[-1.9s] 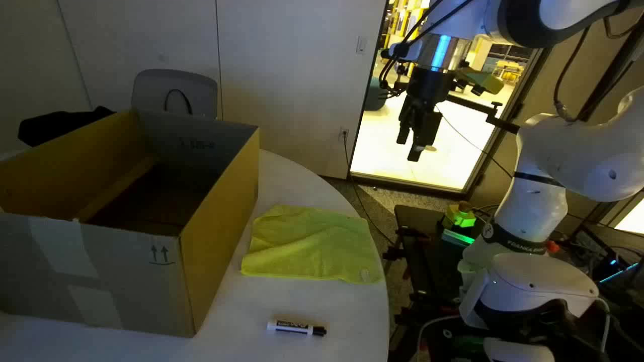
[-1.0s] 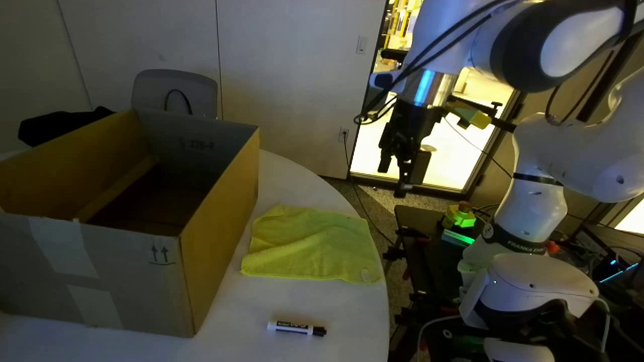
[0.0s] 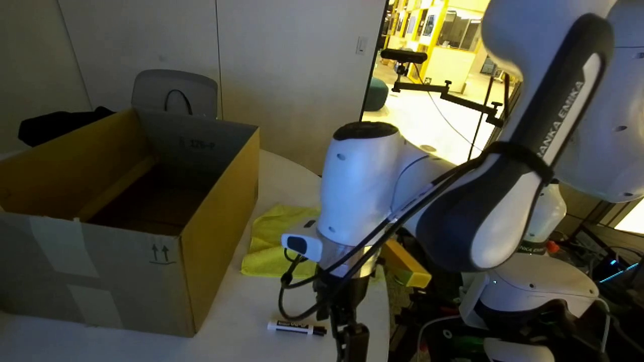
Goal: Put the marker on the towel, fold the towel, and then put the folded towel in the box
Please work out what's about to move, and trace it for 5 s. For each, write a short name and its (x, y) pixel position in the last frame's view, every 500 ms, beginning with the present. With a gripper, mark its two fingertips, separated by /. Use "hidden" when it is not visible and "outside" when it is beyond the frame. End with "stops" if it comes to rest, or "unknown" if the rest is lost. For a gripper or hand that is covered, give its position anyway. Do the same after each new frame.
white marker with black cap: (297, 328) (298, 332) (298, 335) (299, 337) (301, 305) (308, 268) (319, 240) stops
gripper: (323, 318)/outside (307, 328)/outside (310, 324)/(318, 357) (310, 332)/(312, 341) (308, 317)/(311, 325) (321, 261)/(322, 267) (332, 237)/(331, 242) (335, 237)/(333, 244) (337, 229)/(332, 250) (335, 243)/(334, 270) (332, 265)/(336, 294)

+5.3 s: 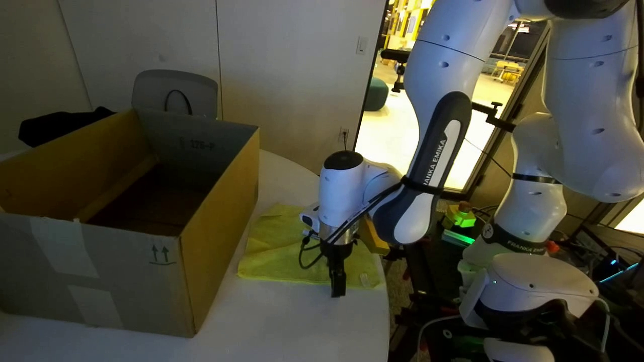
yellow towel: (309, 248) (305, 251) (304, 248) (307, 239) (310, 235) (312, 233) (312, 232) (313, 232) (313, 232) (313, 232) (306, 229)
gripper: (330, 267)/(335, 295) (328, 274)/(330, 288) (327, 269)/(327, 270) (330, 239)/(330, 240) (342, 226)/(342, 227) (349, 219)/(342, 227) (360, 218)/(348, 233) (366, 227)/(354, 242) (365, 241)/(360, 249) (361, 246)/(361, 246) (350, 234)/(350, 234)

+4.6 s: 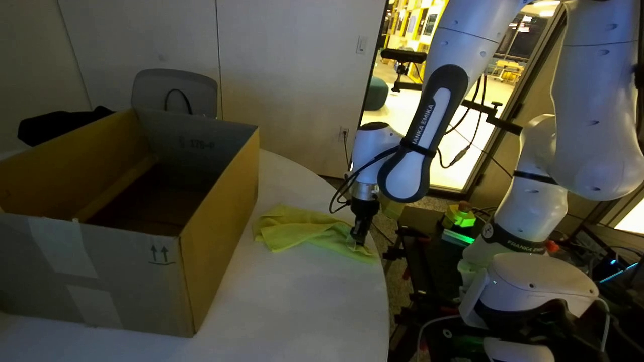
yellow towel: (313, 232) (304, 229) (290, 227) (279, 227) (276, 231) (276, 234) (277, 236) stops
gripper: (360, 246)/(360, 246) (346, 227)/(346, 228) (325, 211)/(324, 211) (294, 208)/(294, 209) (279, 217)/(278, 217) (282, 227)/(272, 237) (288, 222)/(273, 243) (318, 234)/(312, 258) (328, 233)/(336, 259) (315, 216)/(331, 240) (291, 212)/(315, 233)

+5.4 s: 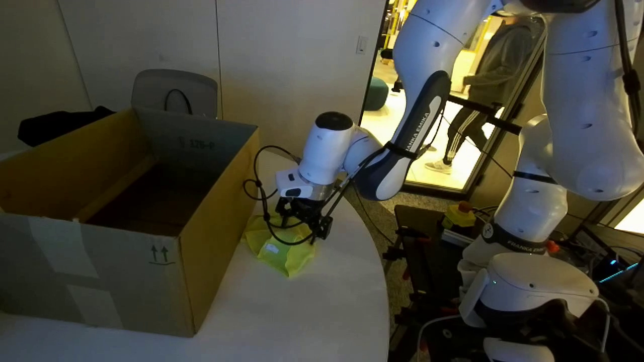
yellow towel: (281, 239) (280, 237) (279, 235) (287, 229) (307, 217) (305, 172) (275, 119) (230, 112) (180, 135) (169, 222) (168, 241)
gripper: (285, 226)/(311, 242) (284, 229)/(309, 242) (290, 232)/(305, 241) (299, 232)/(305, 236) (319, 221)/(323, 225) (318, 172)/(321, 177) (282, 115)/(281, 119) (228, 80)/(222, 83) (172, 120)/(164, 123) (172, 155)/(150, 173) (216, 145)/(200, 170)

